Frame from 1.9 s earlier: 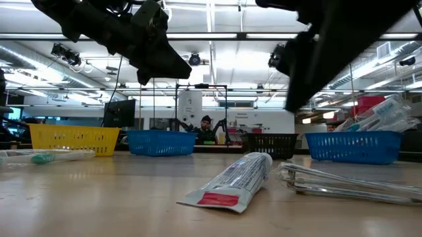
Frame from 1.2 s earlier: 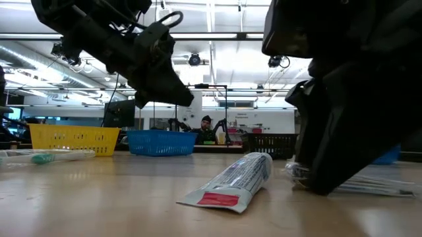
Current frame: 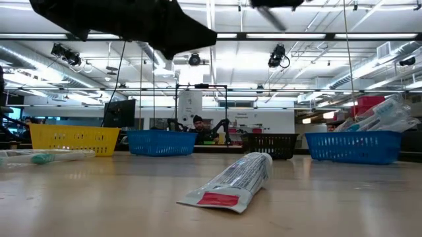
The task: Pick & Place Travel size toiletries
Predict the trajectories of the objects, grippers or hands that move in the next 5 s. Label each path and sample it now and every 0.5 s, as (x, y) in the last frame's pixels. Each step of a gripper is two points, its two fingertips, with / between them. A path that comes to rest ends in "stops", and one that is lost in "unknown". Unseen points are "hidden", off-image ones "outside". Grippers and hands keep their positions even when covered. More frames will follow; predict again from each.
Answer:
clear packet of cotton swabs: (267, 13) (243, 21) (229, 20) (221, 25) (216, 28) hidden hidden hidden hidden hidden hidden
robot's left gripper: (215, 42)/(216, 38) (227, 32)/(229, 20) (227, 36)/(229, 21) (227, 34)/(229, 23) (225, 41)/(226, 37) (193, 79)/(194, 77) (90, 104)/(92, 104) (60, 135)/(62, 137) (102, 115)/(108, 116) (165, 66)/(171, 63) (169, 66)/(175, 62)
robot's right gripper: (254, 4)/(253, 6) (232, 4)/(231, 8) (220, 4)/(219, 8) (204, 13)/(205, 16) (204, 16)/(205, 23) (226, 57)/(227, 62) (239, 77)/(238, 80) (239, 76)/(238, 80) (242, 79)/(238, 86) (274, 118)/(250, 127) (273, 128)/(235, 136)

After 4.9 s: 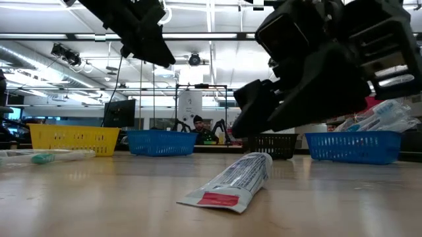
white and red toothpaste tube: (233, 182) (215, 174) (200, 160) (196, 127) (199, 124) (193, 117) (189, 112) hidden hidden hidden hidden
robot's left gripper: (169, 65)/(174, 62) (169, 66)/(175, 62) (171, 67)/(176, 60) (195, 102)/(198, 97) (190, 123)/(192, 118) (188, 121)/(188, 119) (182, 127)/(182, 127) (159, 114)/(160, 114) (152, 133)/(156, 133) (158, 104)/(164, 101) (92, 97)/(101, 91)
robot's right gripper: (271, 125)/(235, 132) (256, 182)/(225, 176) (217, 170)/(211, 167) (208, 128)/(206, 123) (211, 122)/(209, 116) (202, 113)/(200, 106) (209, 120)/(210, 109) (233, 152)/(235, 141) (227, 152)/(225, 146) (220, 144)/(220, 140) (216, 137)/(214, 137)

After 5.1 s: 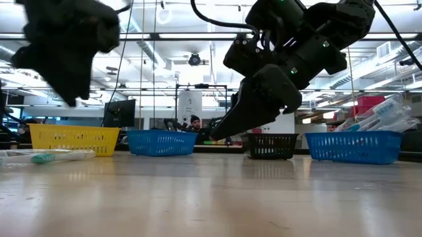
wrapped green and white toothbrush: (43, 157) (46, 158) (73, 155) (166, 105) (210, 36) (217, 29) (219, 29) (227, 31) (267, 39) (306, 47) (353, 70)
robot's left gripper: (75, 105)/(87, 100) (45, 157)/(62, 152) (85, 155)/(89, 153) (174, 91)/(175, 91) (209, 40)/(209, 39) (216, 21)/(216, 21) (219, 16)/(220, 16) (219, 24)/(219, 23) (213, 41)/(216, 38) (211, 47)/(217, 39) (210, 49)/(217, 41)
robot's right gripper: (215, 136)/(213, 136) (214, 136)/(213, 136) (214, 135)/(212, 135) (205, 112)/(207, 115) (251, 15)/(253, 27) (237, 17)/(237, 36) (213, 14)/(212, 31) (212, 37)/(213, 38) (229, 56)/(230, 57) (289, 57)/(289, 58) (375, 80)/(375, 81)

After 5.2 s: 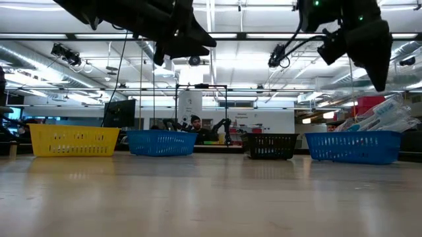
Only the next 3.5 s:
wrapped green and white toothbrush: (373, 82) (382, 99) (392, 117) (387, 120) stops
robot's left gripper: (209, 52)/(216, 44) (208, 55)/(215, 48) (208, 56)/(215, 49) (208, 57)/(214, 50) (186, 49)/(190, 47) (143, 36)/(143, 36) (117, 27)/(117, 27) (105, 32)/(104, 32)
robot's right gripper: (382, 89)/(383, 90) (382, 103)/(382, 103) (389, 110)/(388, 111) (373, 103)/(372, 105) (329, 63)/(324, 70) (306, 1)/(300, 8) (339, 8)/(330, 14) (354, 11)/(346, 16)

